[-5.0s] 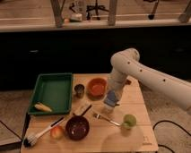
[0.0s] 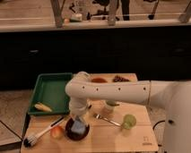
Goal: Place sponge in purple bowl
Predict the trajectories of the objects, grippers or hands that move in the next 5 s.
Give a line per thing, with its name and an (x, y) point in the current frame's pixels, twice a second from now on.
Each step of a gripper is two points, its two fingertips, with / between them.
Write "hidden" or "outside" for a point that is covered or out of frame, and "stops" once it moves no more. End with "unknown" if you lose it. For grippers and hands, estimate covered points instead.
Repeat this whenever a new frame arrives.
blue sponge: (78, 126) (78, 126) (77, 126) (77, 126) (76, 126) (76, 126) (76, 126) (75, 126) stops

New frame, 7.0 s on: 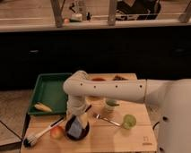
robot gripper: (67, 121)/(84, 128) (65, 118)/(87, 128) stops

